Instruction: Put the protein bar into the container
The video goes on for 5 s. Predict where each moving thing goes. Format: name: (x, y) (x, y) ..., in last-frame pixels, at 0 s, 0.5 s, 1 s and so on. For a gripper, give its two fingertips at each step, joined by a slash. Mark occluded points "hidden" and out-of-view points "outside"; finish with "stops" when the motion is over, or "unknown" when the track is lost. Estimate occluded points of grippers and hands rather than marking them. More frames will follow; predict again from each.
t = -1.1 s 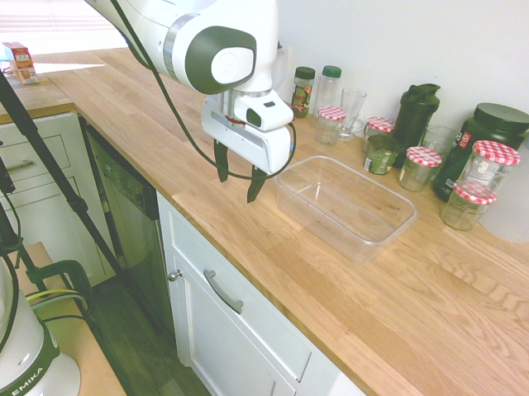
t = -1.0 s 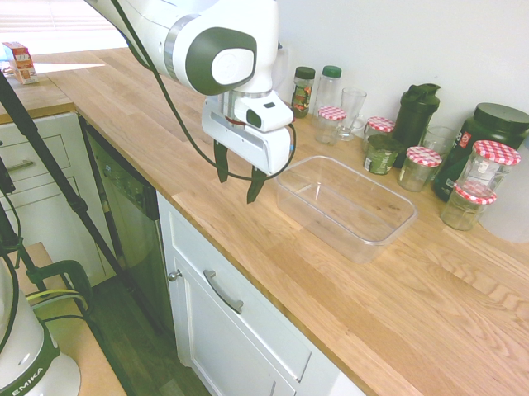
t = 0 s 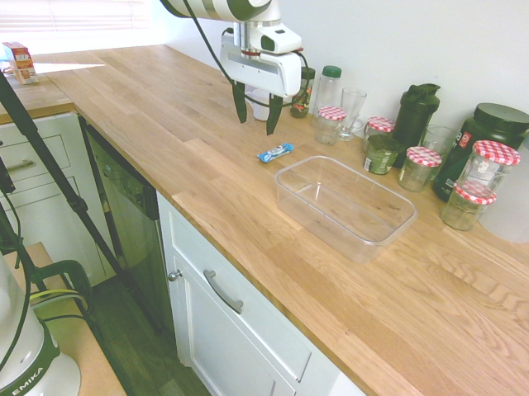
blue wrapped protein bar: (275, 153) (275, 153) (275, 153) (275, 153) (275, 153) (275, 153) (276, 152) (287, 132) (299, 134) (308, 166) (312, 169)
gripper: (271, 131)/(246, 119) (274, 132)/(252, 122) (278, 148)/(256, 137) (279, 156)/(257, 145) (278, 159)/(256, 149) (278, 158)/(259, 149) (276, 155)/(267, 151) (281, 143)/(278, 142) (310, 129)/(307, 128) (307, 170)/(303, 168) (307, 175)/(304, 173)

